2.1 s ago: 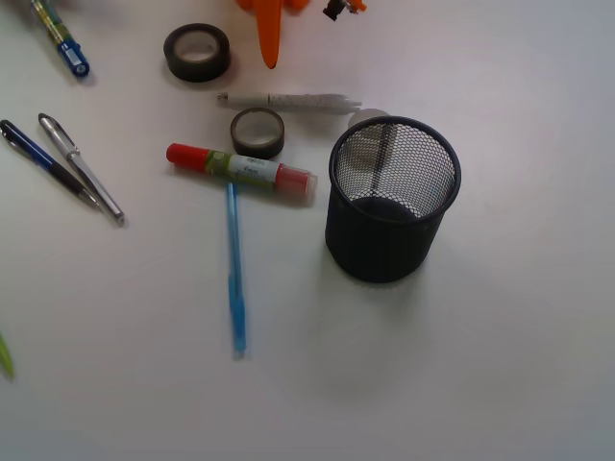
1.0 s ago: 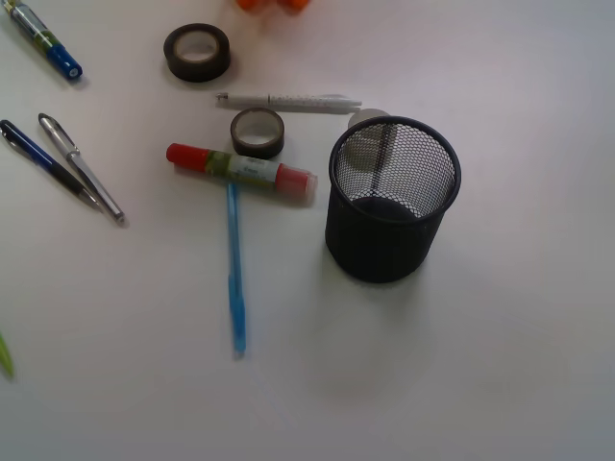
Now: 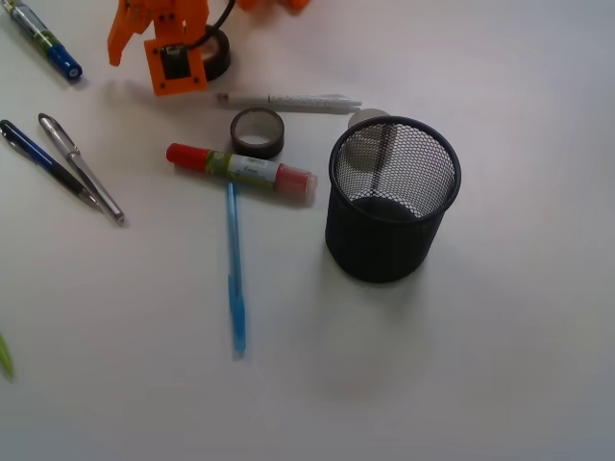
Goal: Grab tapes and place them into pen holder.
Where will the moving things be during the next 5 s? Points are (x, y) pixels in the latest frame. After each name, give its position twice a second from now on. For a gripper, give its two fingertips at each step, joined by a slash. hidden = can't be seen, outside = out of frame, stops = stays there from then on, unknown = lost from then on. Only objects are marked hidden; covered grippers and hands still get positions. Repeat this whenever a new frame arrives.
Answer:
large black tape roll: (197, 53) (190, 49) (204, 32) (297, 31) (403, 85) (404, 159) (388, 216) (386, 218) (385, 221) stops
gripper: (193, 58)/(141, 67) (193, 64)/(183, 66) (151, 39)/(143, 42) (328, 26)/(324, 27) (409, 116)/(408, 118) (406, 164)/(405, 169) (412, 157)/(405, 189) (305, 60)/(255, 88) (277, 96)/(221, 101) (255, 121)/(200, 119) (254, 146)/(213, 145)

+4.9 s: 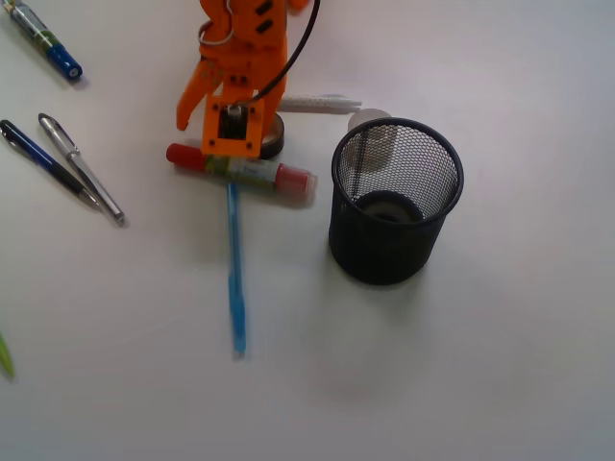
small black tape roll: (258, 134) (276, 144) (286, 81) (410, 62) (395, 137) (387, 152) (375, 215) (371, 233) stops
gripper: (254, 139)/(201, 137) (253, 147)/(250, 147) (258, 98)/(255, 99) (398, 87)/(397, 86) (388, 156)/(387, 157) (389, 157)/(363, 171) (378, 158)/(353, 189) (388, 137)/(368, 173) (378, 75)/(323, 110) (391, 52)/(331, 65) (433, 73)/(377, 93)

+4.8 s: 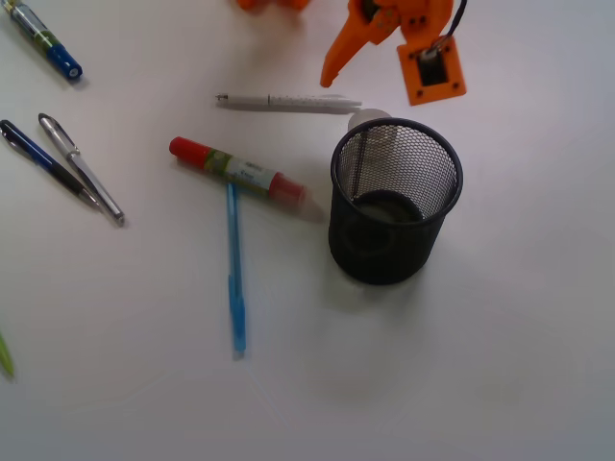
translucent white tape roll: (370, 134) (370, 134) (370, 134) (370, 134) (390, 131) (437, 107) (476, 26) (414, 106) (402, 184) (394, 208) (386, 206)
gripper: (399, 75)/(341, 90) (446, 77)/(393, 97) (445, 96)/(394, 116) (436, 104)/(384, 123) (437, 115)/(397, 131) (447, 117)/(443, 120) (476, 17)/(472, 21) (400, 121)/(396, 124) (407, 145)/(399, 153) (417, 125)/(382, 171) outside/(284, 2)

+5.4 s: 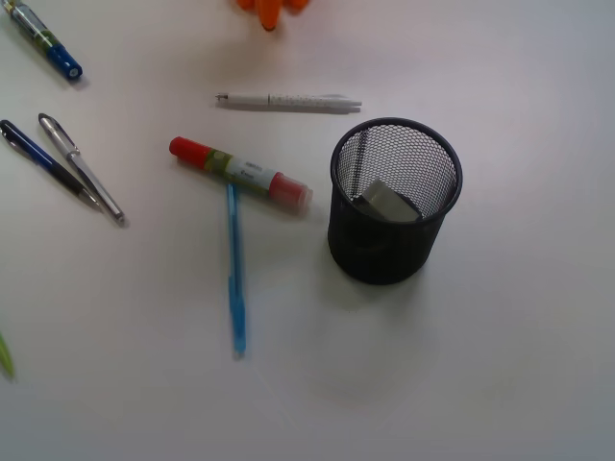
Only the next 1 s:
gripper: (269, 34)/(269, 34) (257, 75)/(257, 75) (260, 69)/(260, 69)

